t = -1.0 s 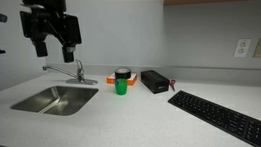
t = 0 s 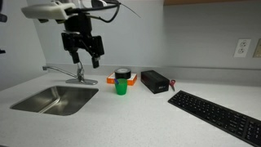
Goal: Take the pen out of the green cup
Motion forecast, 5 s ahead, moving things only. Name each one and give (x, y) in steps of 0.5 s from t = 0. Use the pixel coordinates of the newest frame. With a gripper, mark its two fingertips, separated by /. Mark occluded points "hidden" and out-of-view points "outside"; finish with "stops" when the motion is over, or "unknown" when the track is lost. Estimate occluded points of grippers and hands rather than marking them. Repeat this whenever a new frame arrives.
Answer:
pen with blue cap: (119, 86) (119, 86) (119, 86) (119, 86) (120, 86) (118, 84) (113, 77) (108, 70) (105, 73) (106, 82) (106, 92)
green plastic cup: (121, 87) (121, 87) (121, 87) (121, 87) (121, 87) (122, 87) (124, 87) (127, 87) stops
black robot gripper: (77, 63)/(96, 68) (89, 65)/(106, 70) (101, 68)/(116, 72) (108, 74)/(120, 78) (112, 79)/(120, 83) (114, 79)/(117, 81) (108, 72)/(111, 74) (102, 66)/(105, 67) (99, 67)/(104, 68) (99, 75)/(107, 77) (98, 83)/(110, 85)

